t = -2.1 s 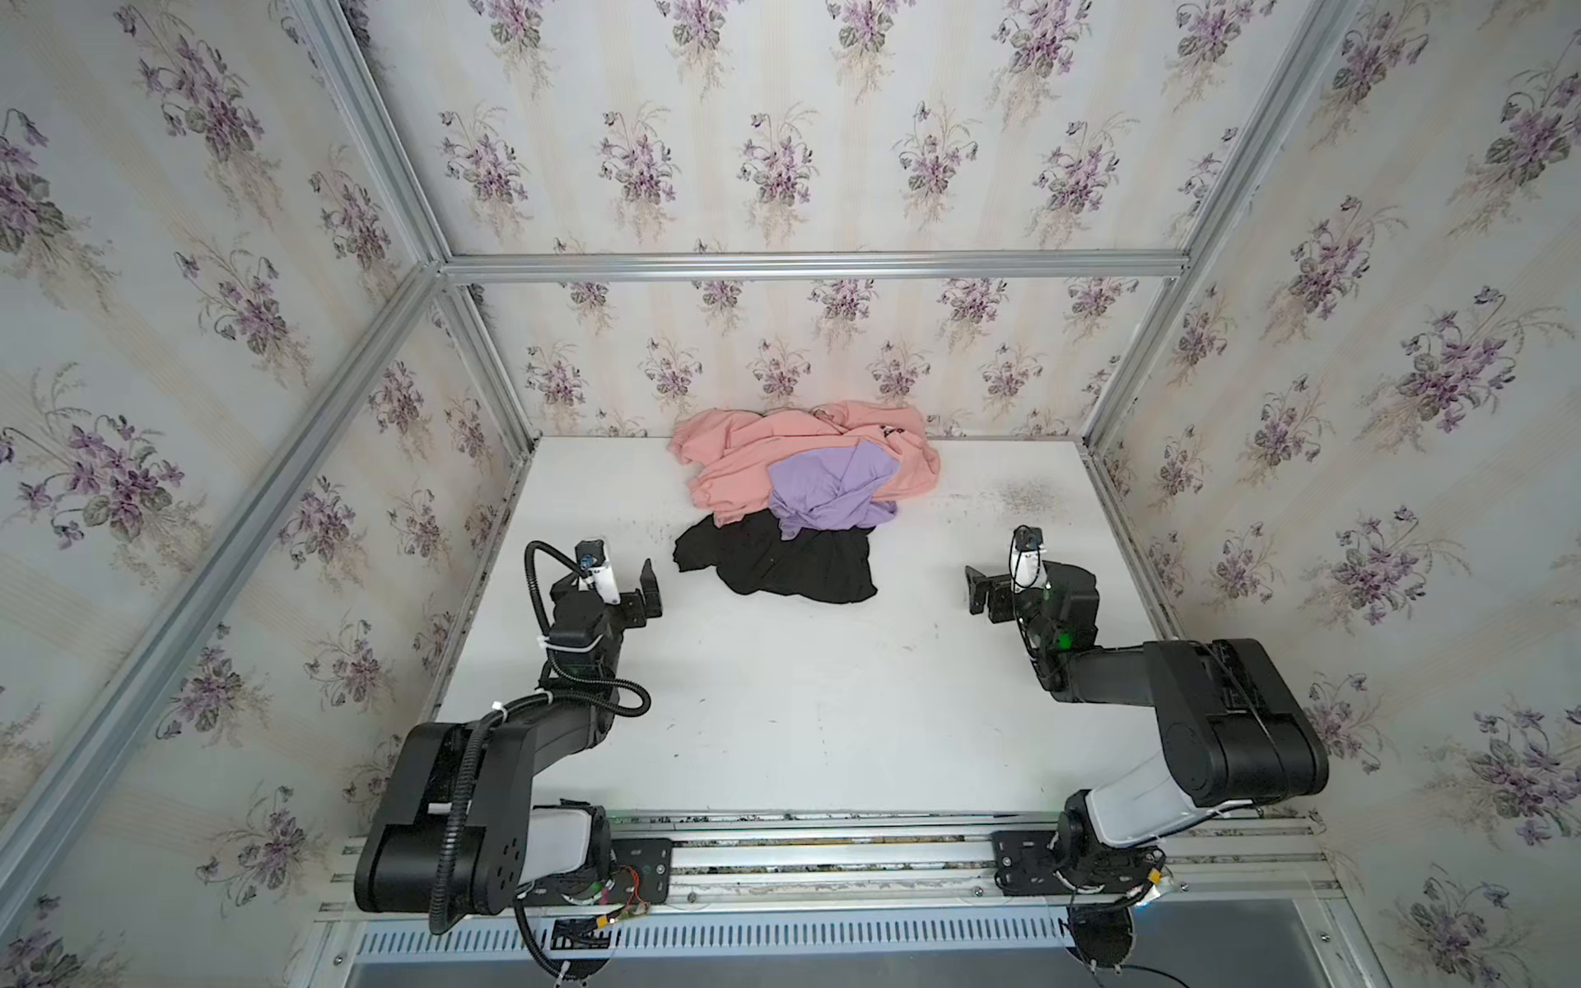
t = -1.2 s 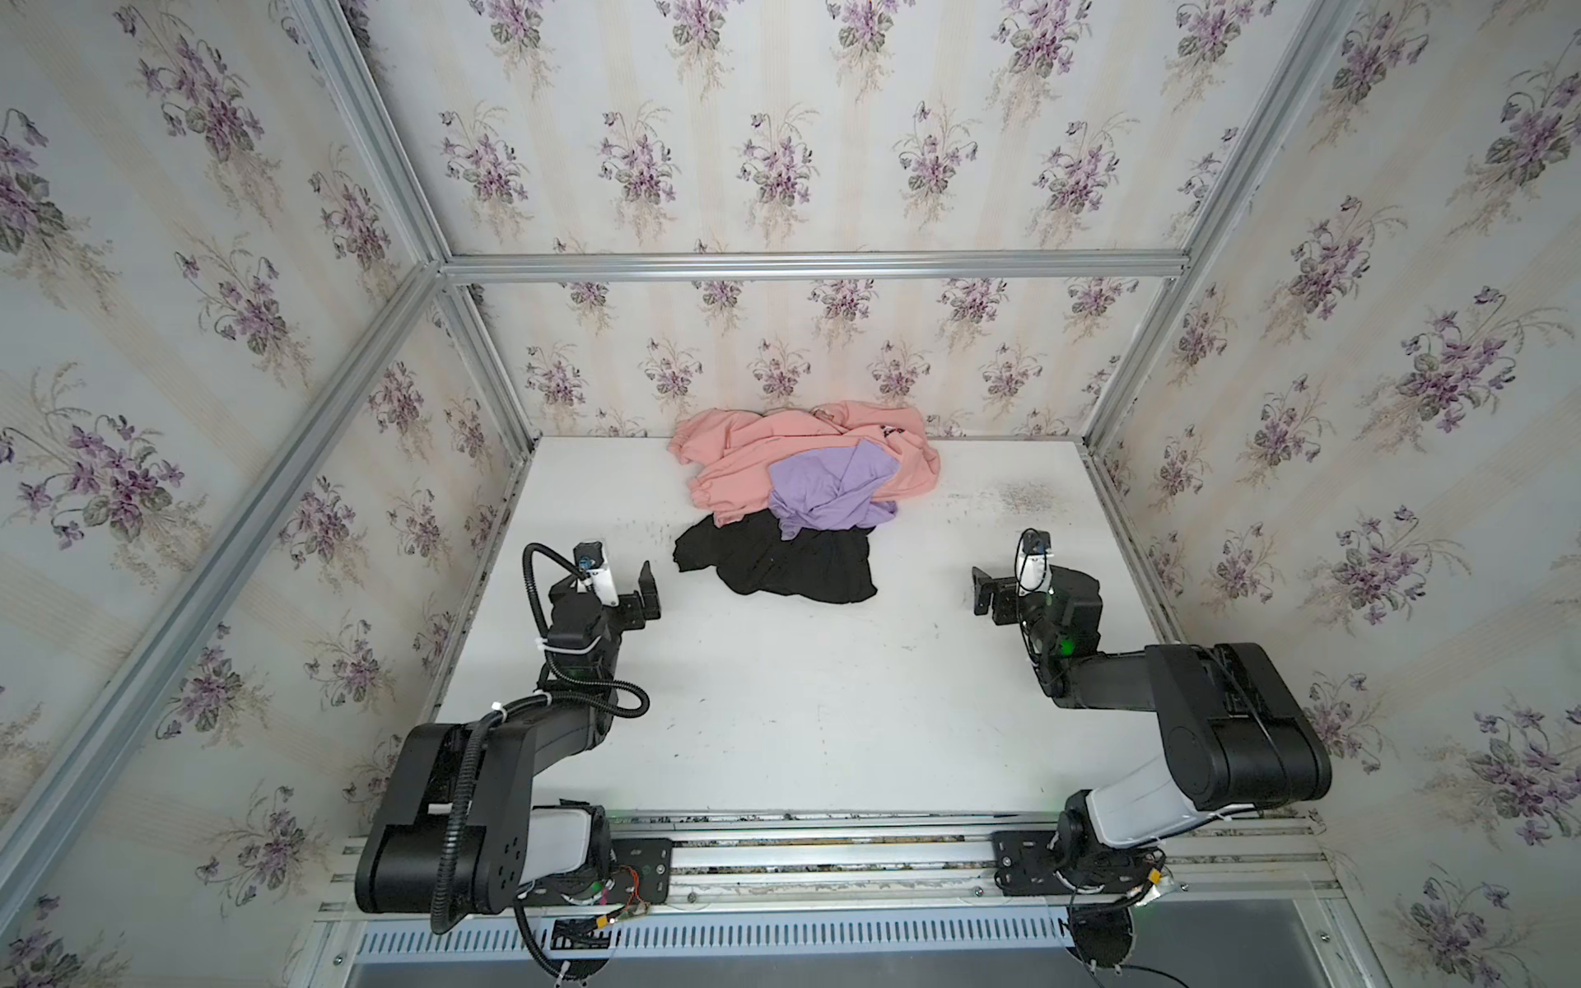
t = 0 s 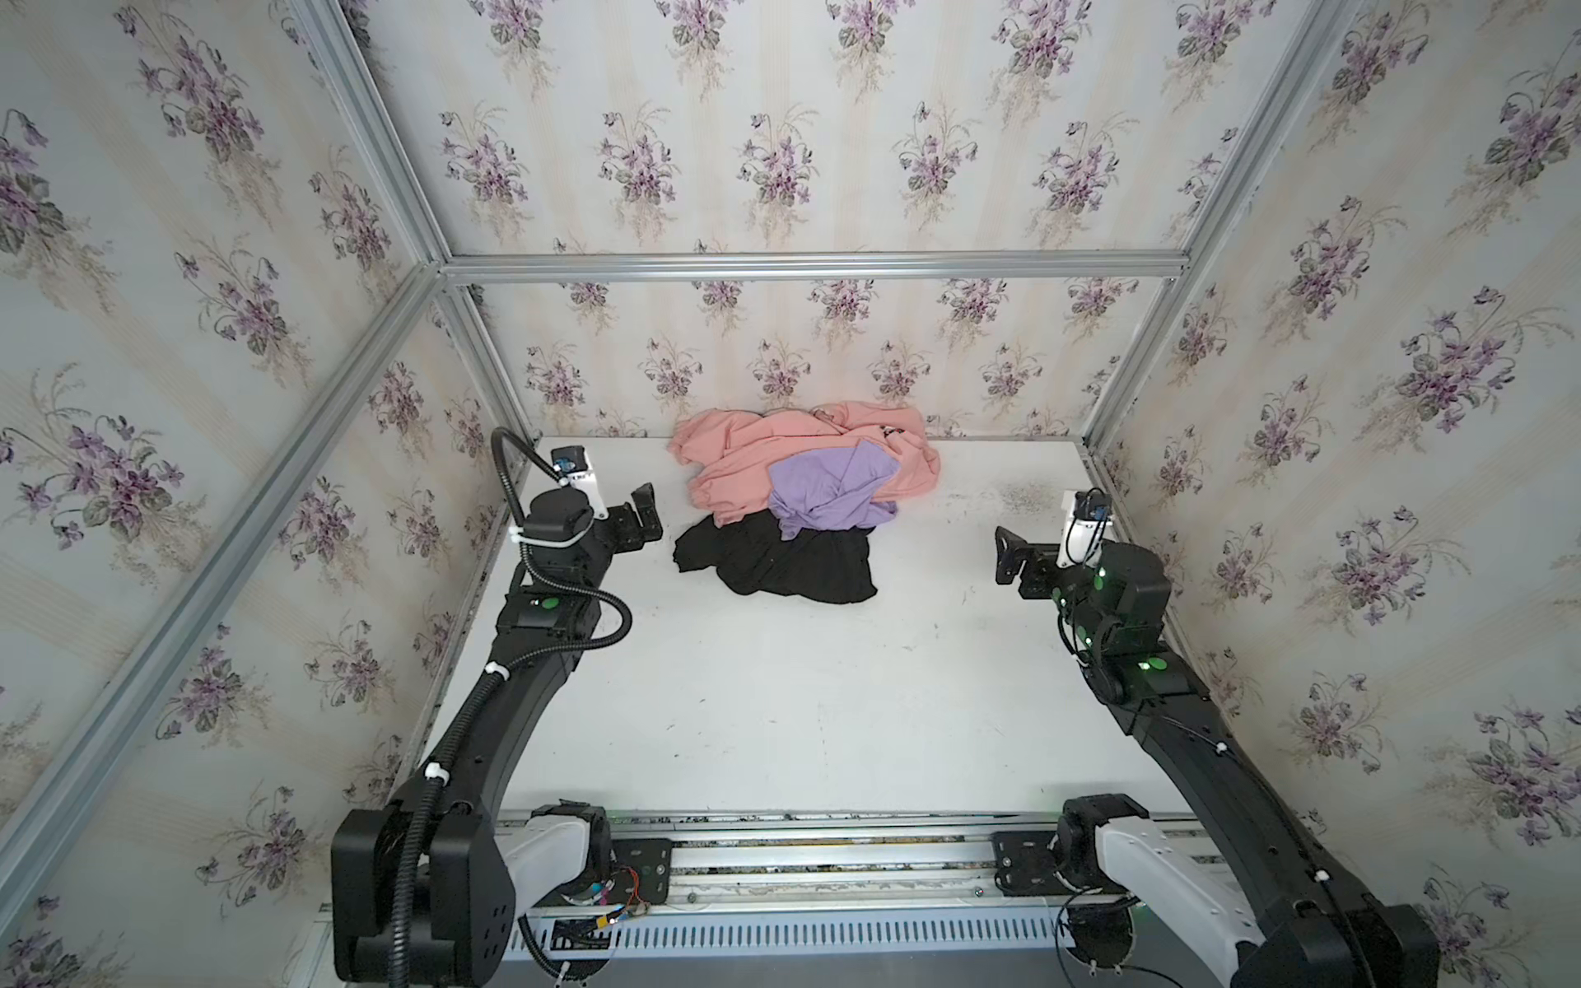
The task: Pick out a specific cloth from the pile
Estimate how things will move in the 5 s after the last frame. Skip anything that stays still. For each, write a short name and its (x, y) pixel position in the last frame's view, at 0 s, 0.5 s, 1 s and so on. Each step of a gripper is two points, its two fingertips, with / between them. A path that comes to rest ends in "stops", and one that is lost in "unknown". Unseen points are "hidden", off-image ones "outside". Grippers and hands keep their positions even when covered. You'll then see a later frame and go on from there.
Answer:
left gripper: (595, 487)/(652, 484) (678, 508)/(695, 530) (707, 516)/(714, 551) (704, 519)/(709, 556) (689, 508)/(701, 544) (691, 503)/(702, 537) (695, 502)/(705, 534) (699, 506)/(707, 534) (703, 514)/(709, 533) stops
right gripper: (998, 526)/(1050, 526) (928, 573)/(964, 563) (884, 588)/(919, 573) (857, 588)/(884, 566) (854, 583)/(883, 563) (861, 583)/(884, 563) (865, 582)/(884, 563) (865, 580)/(884, 561) (857, 572)/(875, 554) (865, 578)/(870, 568) (865, 578)/(867, 571)

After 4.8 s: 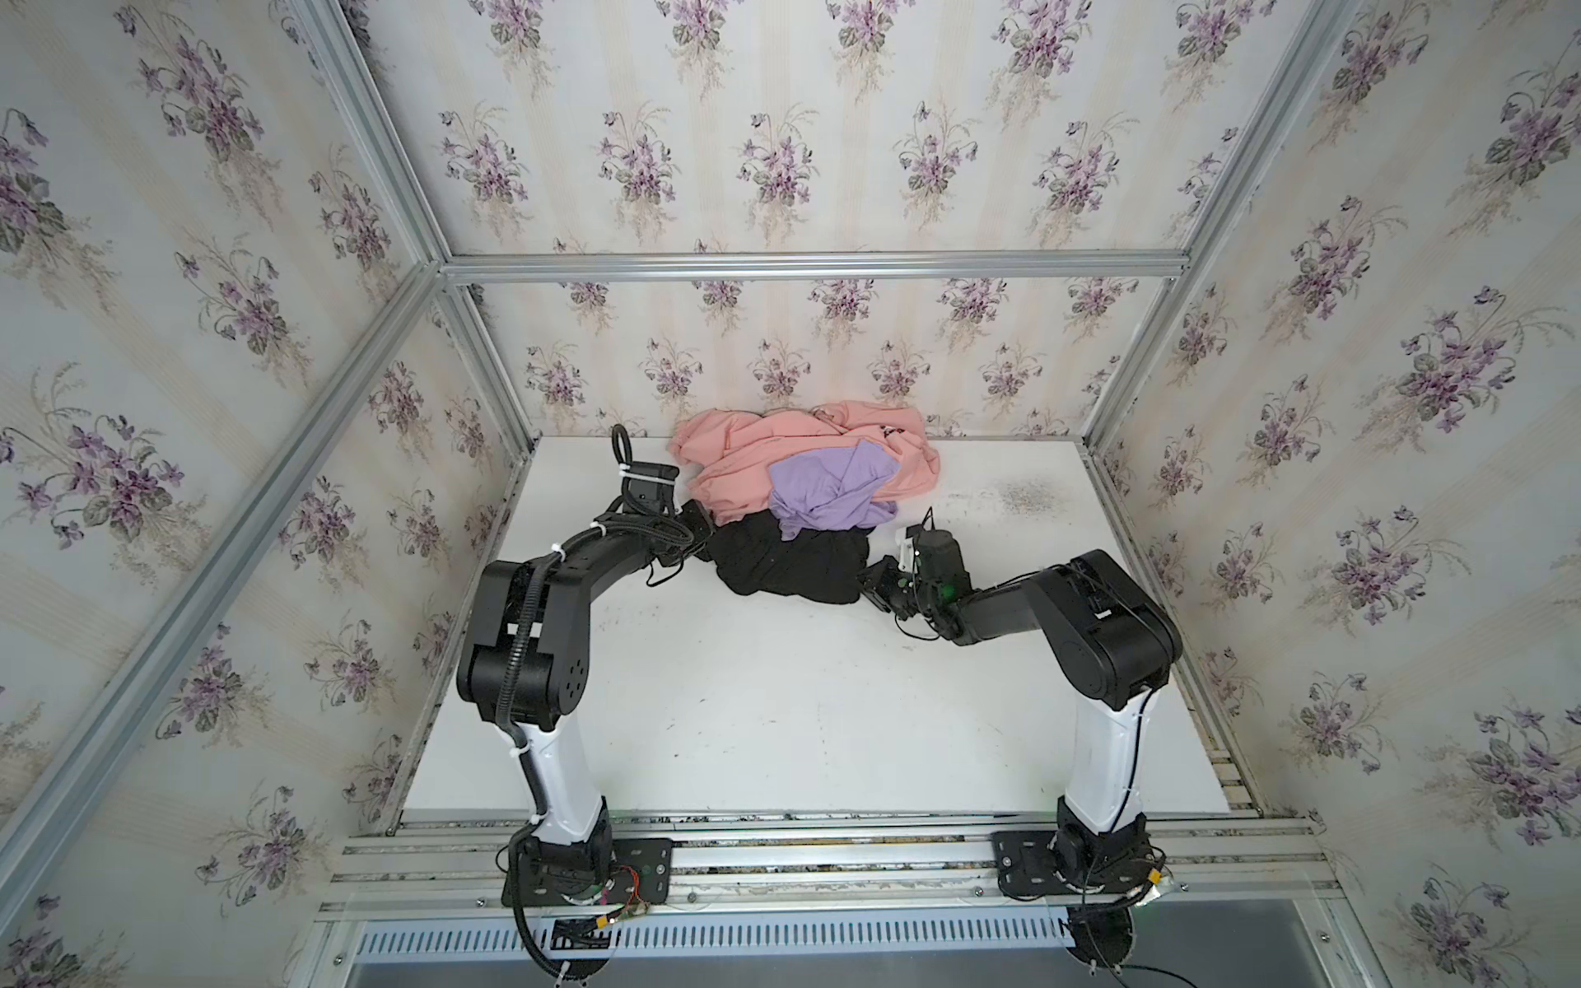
black cloth: (786, 546) (786, 546) (787, 544) (788, 541) (788, 535) (789, 527) (792, 518) (796, 508) (802, 496) (808, 486) (812, 480)
purple cloth: (830, 487) (830, 487) (832, 488) (833, 486) (833, 481) (831, 477) (831, 470) (833, 464) stops
left gripper: (709, 524)/(711, 531) (709, 523)/(711, 530) (709, 516)/(711, 524) (706, 505)/(709, 513) (703, 491)/(705, 498) (701, 480)/(704, 488) (700, 473)/(703, 480) (698, 465)/(700, 472) (696, 457)/(698, 464) (694, 449)/(696, 456) (691, 444)/(694, 451)
right gripper: (865, 578)/(867, 571) (865, 576)/(867, 569) (865, 563)/(867, 556) (869, 544)/(871, 537) (872, 526)/(874, 518) (876, 515)/(878, 507) (882, 505)/(885, 497) (887, 488)/(890, 481) (892, 467)/(895, 460) (897, 448)/(900, 440) (901, 436)/(903, 428)

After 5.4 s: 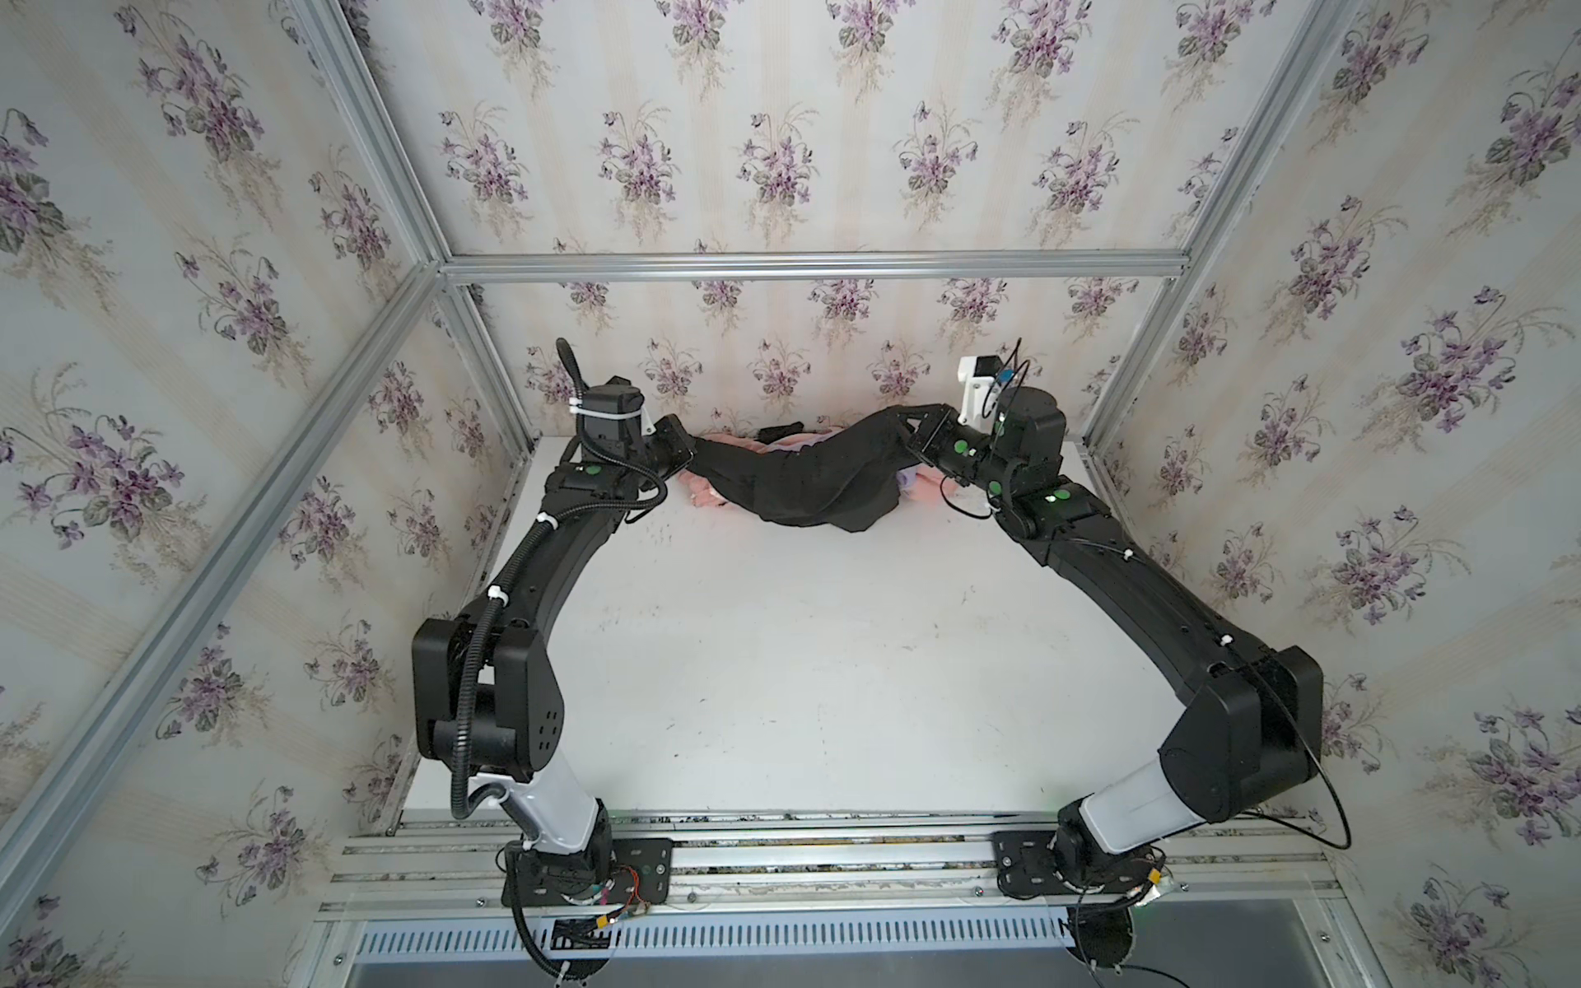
black cloth: (815, 474) (823, 467) (828, 460) (833, 452) (837, 443) (840, 432) (844, 422) (842, 417) (838, 417) (822, 423) (819, 428)
left gripper: (689, 440)/(692, 447) (689, 432)/(692, 440) (687, 423)/(690, 430) (685, 414)/(688, 421) (683, 400)/(685, 408) (680, 384)/(683, 391) (678, 367)/(680, 375) (671, 348)/(674, 356) (662, 328)/(664, 335) (642, 302)/(646, 309) (618, 300)/(622, 307)
right gripper: (904, 425)/(907, 417) (914, 415)/(917, 408) (922, 398)/(925, 391) (930, 382)/(933, 375) (940, 364)/(943, 356) (951, 344)/(953, 336) (962, 324)/(964, 317) (973, 311)/(977, 304) (986, 303)/(990, 296) (994, 295)/(999, 288) (1014, 297)/(1020, 290)

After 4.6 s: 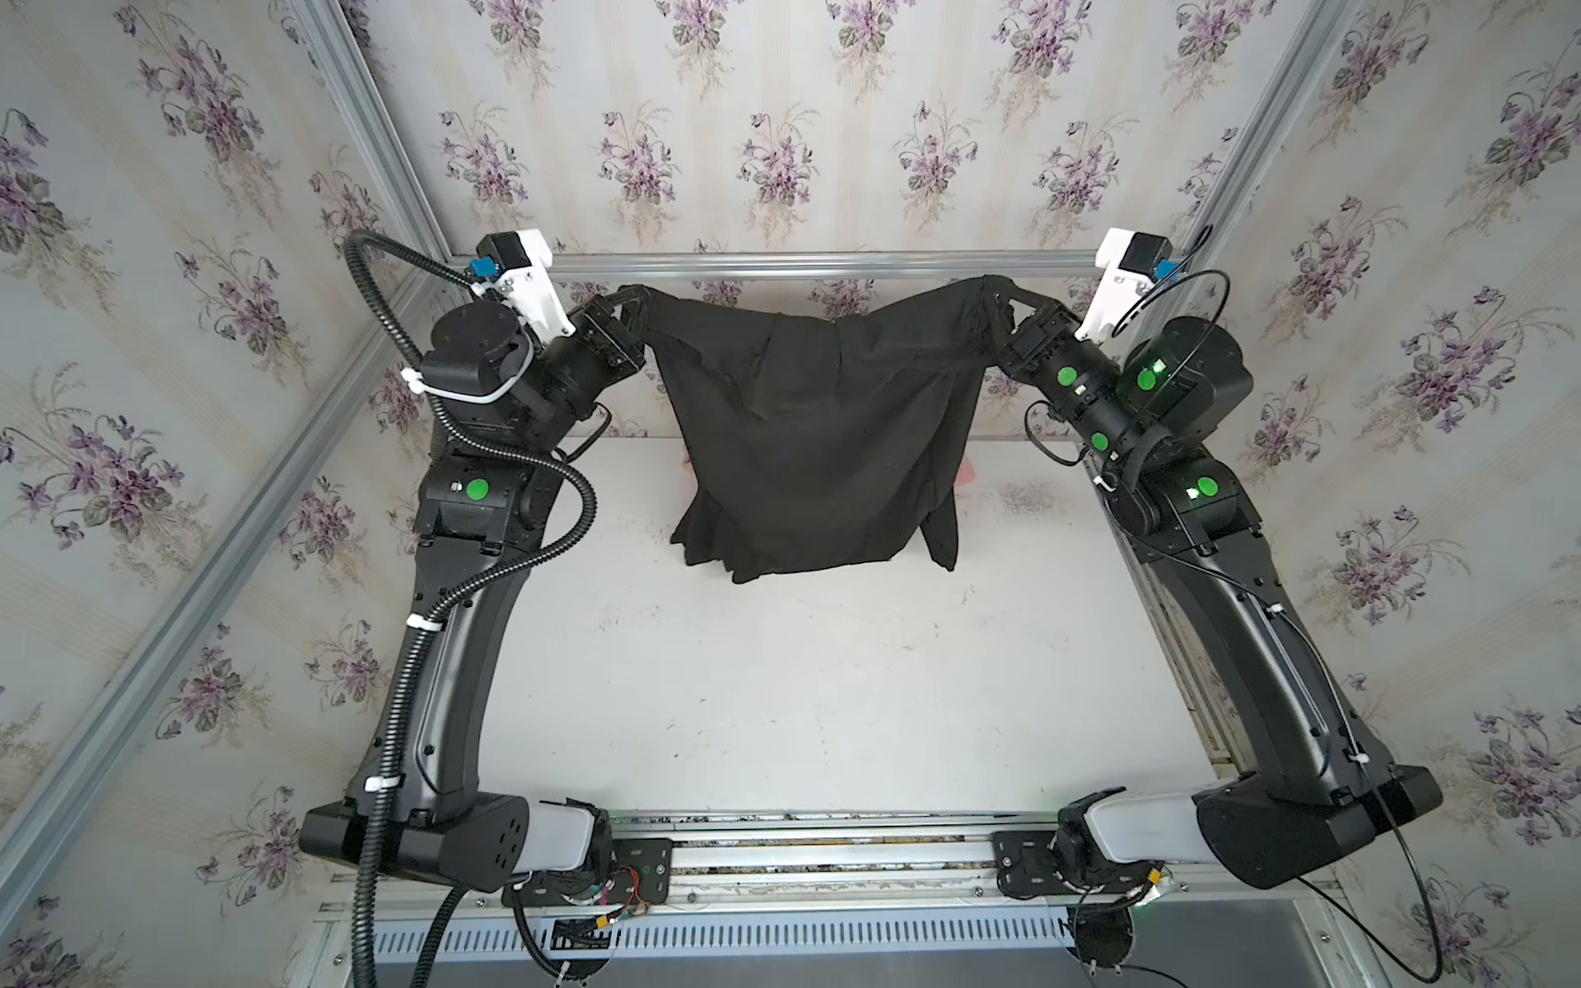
black cloth: (818, 425) (820, 429) (822, 481) (819, 569) (811, 595) (810, 588) (810, 605) (812, 628) (820, 643) (830, 659) (832, 676)
left gripper: (637, 296)/(642, 304) (613, 301)/(618, 308) (582, 353)/(589, 360) (582, 439)/(589, 446) (610, 464)/(615, 471) (627, 467)/(632, 474) (630, 506)/(635, 513) (631, 553)/(636, 560) (637, 599)/(640, 606) (650, 644)/(653, 652) (662, 671)/(664, 678)
right gripper: (996, 294)/(1000, 287) (1018, 298)/(1025, 291) (1052, 362)/(1060, 355) (1044, 465)/(1051, 457) (1006, 498)/(1011, 491) (991, 504)/(996, 496) (996, 536)/(1000, 529) (997, 576)/(1002, 568) (1005, 613)/(1010, 605) (1008, 657)/(1011, 650) (999, 696)/(1002, 689)

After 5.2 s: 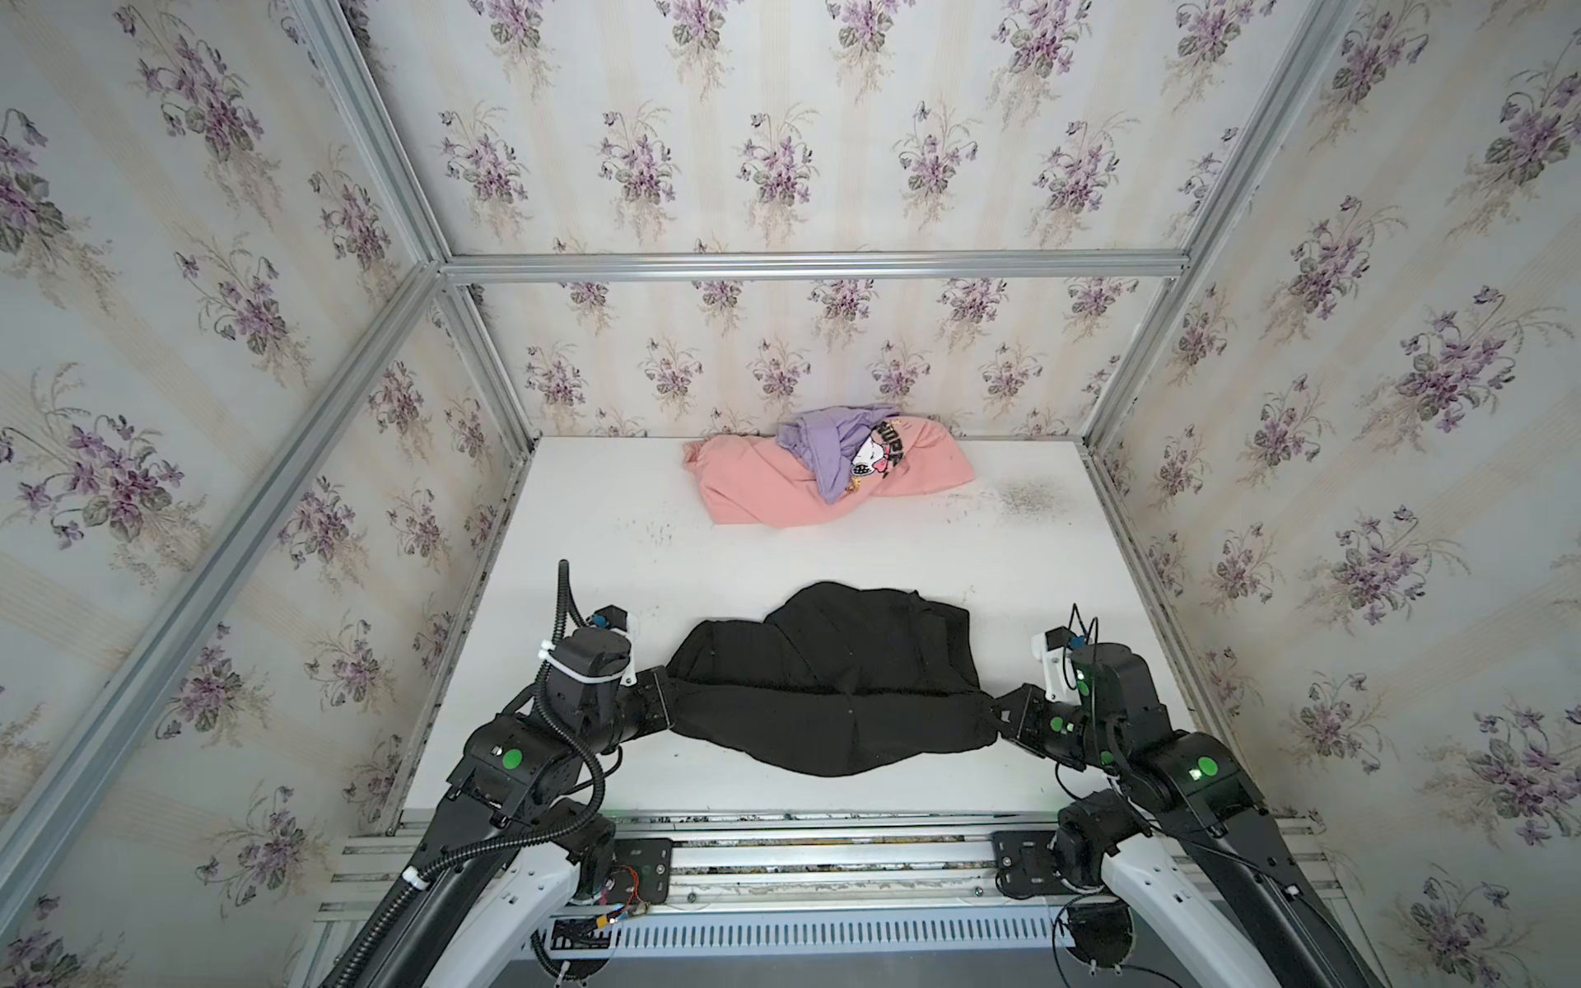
black cloth: (830, 684) (826, 671) (817, 657) (813, 655) (813, 653) (813, 652) (816, 652) (820, 652) stops
left gripper: (664, 677)/(667, 684) (677, 658)/(679, 665) (675, 632)/(678, 640) (669, 631)/(672, 638) (674, 628)/(676, 636) (680, 630)/(682, 637) (682, 624)/(687, 636) (685, 609)/(700, 639) (691, 642)/(705, 674) (698, 637)/(710, 671) (701, 625)/(714, 657)
right gripper: (993, 709)/(996, 701) (977, 668)/(980, 660) (974, 620)/(977, 613) (977, 612)/(980, 604) (972, 607)/(974, 600) (965, 603)/(968, 596) (959, 602)/(967, 591) (938, 590)/(967, 568) (924, 600)/(951, 575) (918, 605)/(943, 578) (928, 624)/(954, 599)

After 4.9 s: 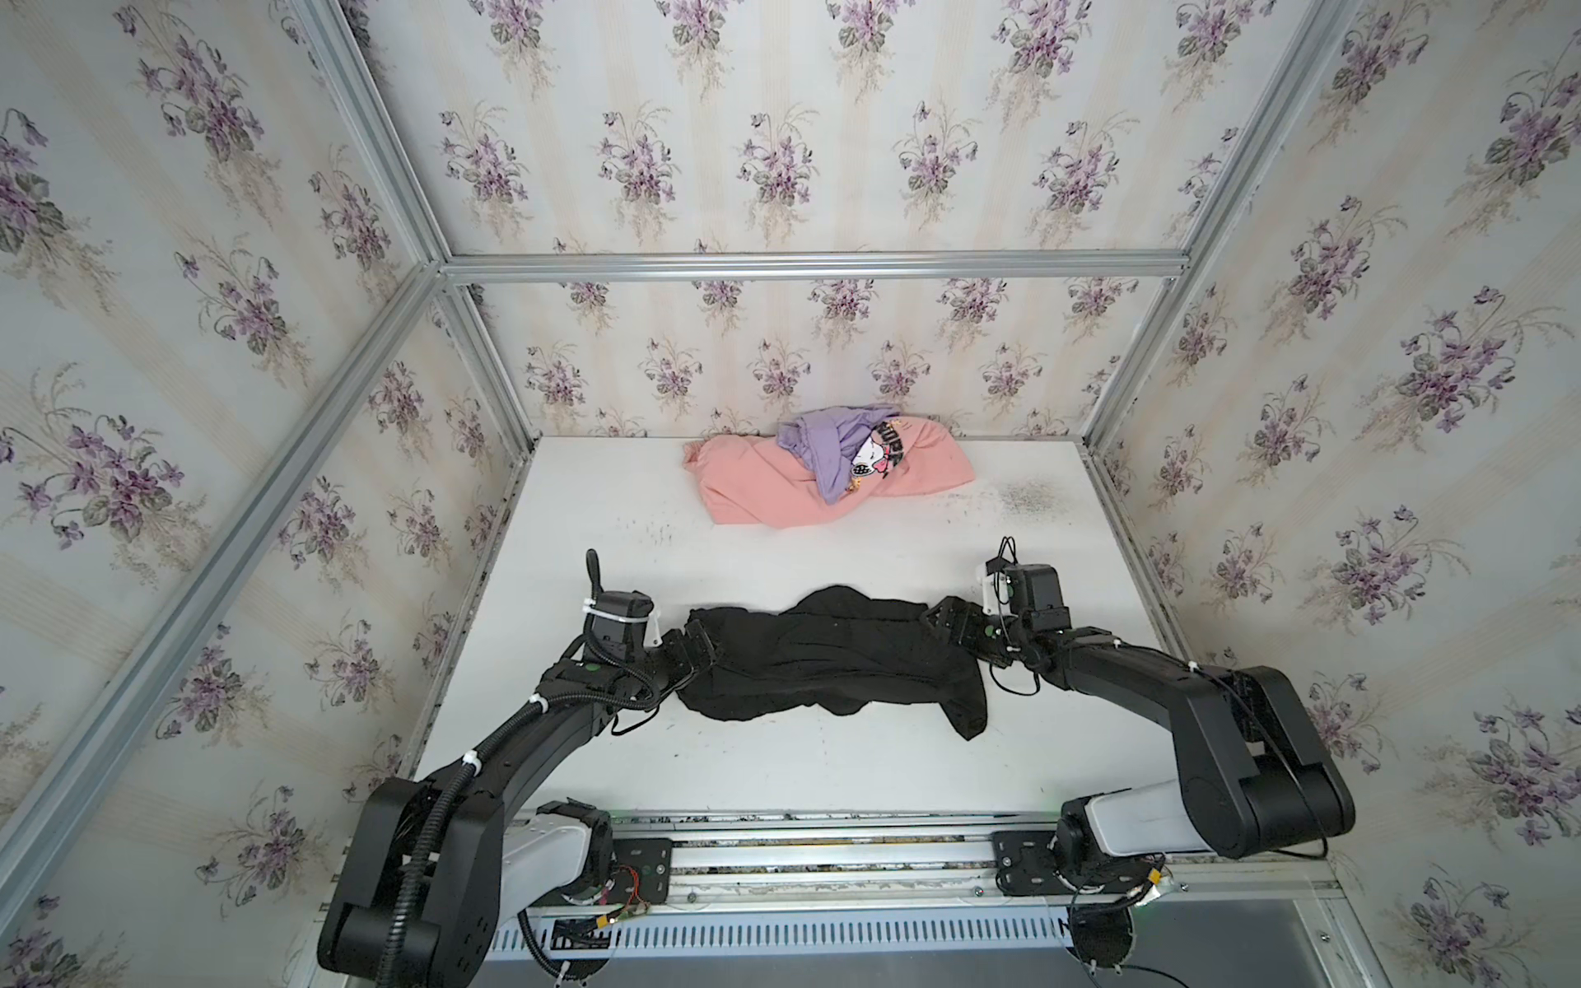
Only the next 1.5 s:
left gripper: (701, 627)/(714, 659) (700, 617)/(714, 647) (679, 590)/(699, 610) (622, 564)/(662, 571)
right gripper: (926, 622)/(951, 598) (937, 629)/(963, 604) (961, 590)/(986, 576) (973, 590)/(1014, 582)

